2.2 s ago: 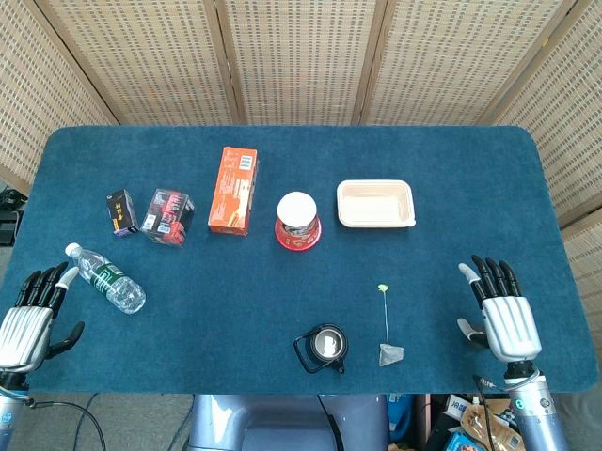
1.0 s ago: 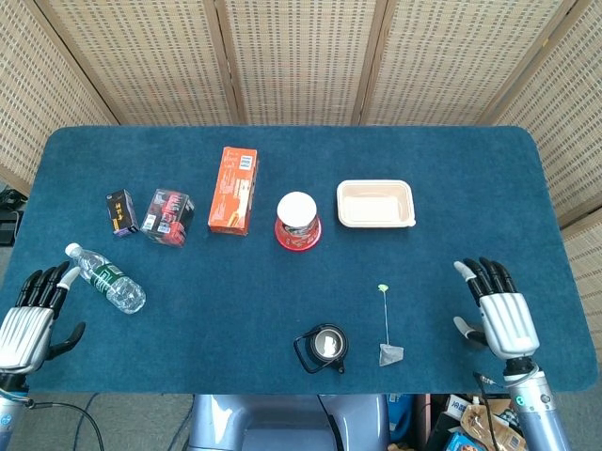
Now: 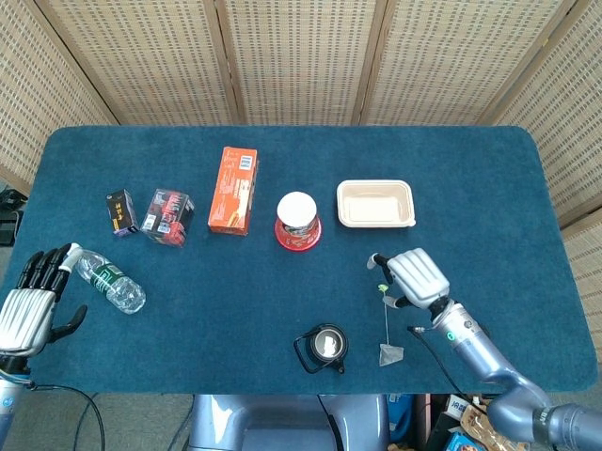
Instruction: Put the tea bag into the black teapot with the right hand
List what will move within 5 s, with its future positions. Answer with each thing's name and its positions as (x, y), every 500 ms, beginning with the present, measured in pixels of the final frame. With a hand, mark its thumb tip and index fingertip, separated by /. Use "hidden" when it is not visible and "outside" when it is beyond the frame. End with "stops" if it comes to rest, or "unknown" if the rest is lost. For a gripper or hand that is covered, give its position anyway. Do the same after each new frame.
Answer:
right robot hand: (385, 299)/(369, 266) (381, 292)/(369, 268) (385, 293)/(375, 273) (387, 294)/(379, 277) (387, 293)/(381, 279) (388, 293)/(382, 281) (388, 293)/(383, 283) (387, 293)/(383, 284) stops

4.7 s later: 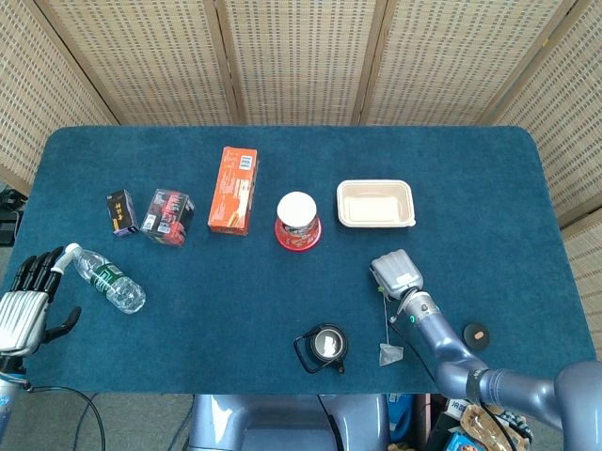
tea bag with string and tag: (390, 352) (390, 352) (390, 352) (389, 348) (388, 346) (389, 338) (381, 301) (375, 331) (361, 330) (339, 343) (342, 364)
right robot hand: (384, 292)/(381, 287) (384, 292)/(381, 288) (384, 291)/(381, 288) (384, 289)/(382, 285) (388, 287)/(385, 284) (389, 292)/(386, 289) (398, 296)/(396, 297) (389, 310)/(388, 309) (377, 330)/(375, 328) (362, 347)/(361, 345) (355, 350)/(354, 347)

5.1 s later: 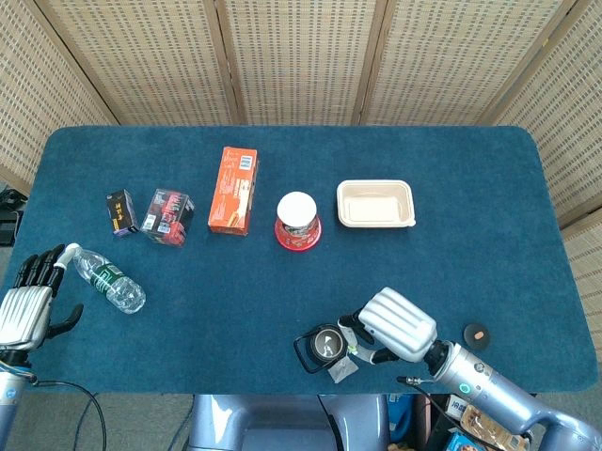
tea bag with string and tag: (343, 368) (340, 328) (341, 362) (338, 356) (330, 339) stops
right robot hand: (354, 350)/(353, 347) (354, 350)/(353, 347) (349, 349)/(348, 345) (347, 341)/(346, 338) (346, 338)/(344, 335) (345, 341)/(344, 338) (350, 346)/(350, 343) (356, 344)/(350, 340) (358, 334)/(336, 327) (357, 333)/(331, 328) (354, 337)/(333, 331)

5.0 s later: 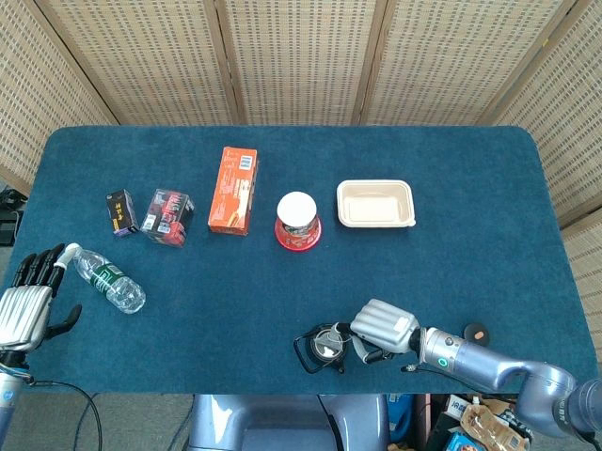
right robot hand: (354, 337)/(333, 331) (353, 335)/(332, 335) (357, 340)/(334, 335) (352, 343)/(336, 336) (351, 342)/(336, 333) (348, 344)/(334, 334) (349, 343)/(334, 334) (350, 348)/(336, 338) (353, 350)/(339, 340) (354, 353)/(340, 343) (353, 343)/(338, 332)

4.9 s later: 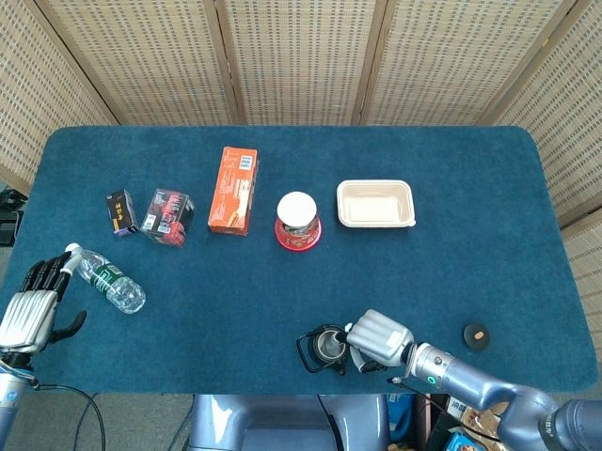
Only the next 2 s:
left robot hand: (84, 312)/(80, 256) (84, 312)/(80, 256) (86, 311)/(82, 255) (87, 309)/(82, 253) (74, 308)/(67, 254)
right robot hand: (352, 348)/(337, 337) (358, 327)/(343, 310) (373, 306)/(372, 270) (398, 294)/(407, 245) (427, 297)/(446, 244)

